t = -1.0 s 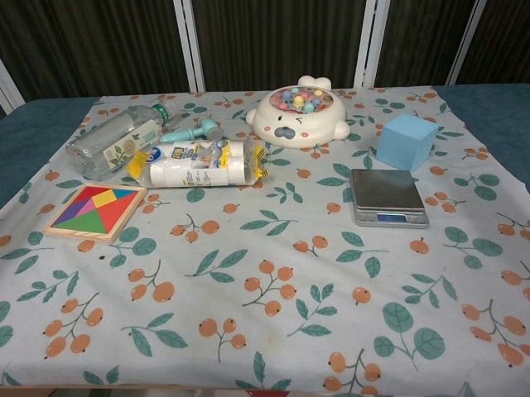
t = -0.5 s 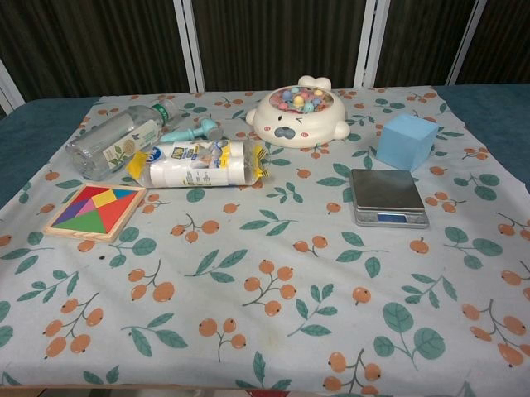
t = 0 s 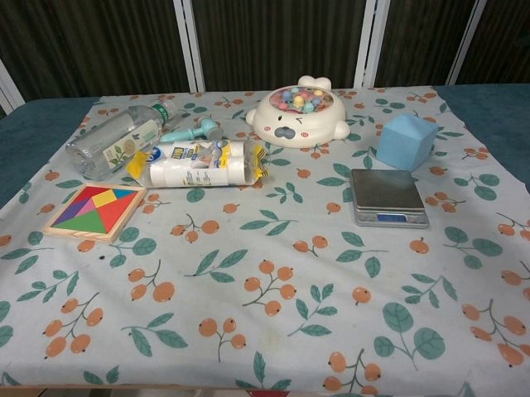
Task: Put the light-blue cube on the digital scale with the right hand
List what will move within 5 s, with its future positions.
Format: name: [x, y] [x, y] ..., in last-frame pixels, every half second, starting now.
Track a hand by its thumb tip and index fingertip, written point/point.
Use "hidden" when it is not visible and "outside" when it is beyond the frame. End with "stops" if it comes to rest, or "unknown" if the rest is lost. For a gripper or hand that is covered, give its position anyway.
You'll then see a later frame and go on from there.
light-blue cube: [407, 142] [407, 142] [407, 142] [407, 142] [409, 146] [412, 128] [408, 127] [398, 156] [397, 168] [393, 170] [393, 170]
right robot hand: outside [458, 129]/[444, 55] [417, 144]/[409, 73] [400, 152]/[390, 91] [391, 153]/[390, 123] [391, 135]/[394, 103] [388, 133]/[388, 99] [380, 163]/[376, 129] [381, 176]/[374, 143] [388, 176]/[362, 109] [395, 174]/[366, 96]

